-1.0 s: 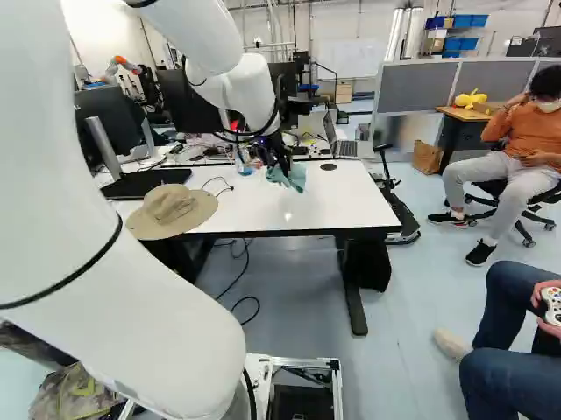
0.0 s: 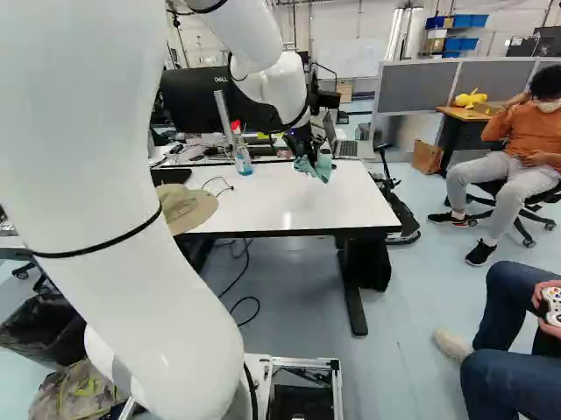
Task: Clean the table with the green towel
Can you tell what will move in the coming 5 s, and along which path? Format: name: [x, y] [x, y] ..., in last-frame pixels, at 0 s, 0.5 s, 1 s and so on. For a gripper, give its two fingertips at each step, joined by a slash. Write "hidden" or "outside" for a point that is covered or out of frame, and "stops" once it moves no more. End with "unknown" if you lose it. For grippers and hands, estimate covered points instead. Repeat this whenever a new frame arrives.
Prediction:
green towel: [314, 166] [325, 165] [336, 165] [342, 159] [342, 156] [337, 187] stops
robot's right gripper: [308, 168]/[316, 170] [320, 168]/[327, 170] [331, 165]/[338, 168] [337, 160]/[344, 162] [337, 156]/[344, 158] [329, 153]/[352, 159] [324, 150]/[356, 159] [321, 151]/[353, 159] [314, 154]/[346, 161] [302, 158]/[335, 165] [286, 167]/[320, 172]

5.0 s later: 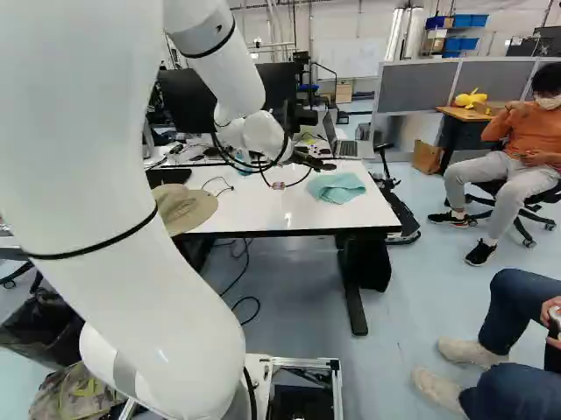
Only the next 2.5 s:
robot's right gripper: [286, 167]/[320, 172] [268, 178]/[303, 181] [254, 188]/[291, 190] [245, 196]/[283, 197] [240, 201]/[279, 201] [239, 201]/[278, 201]

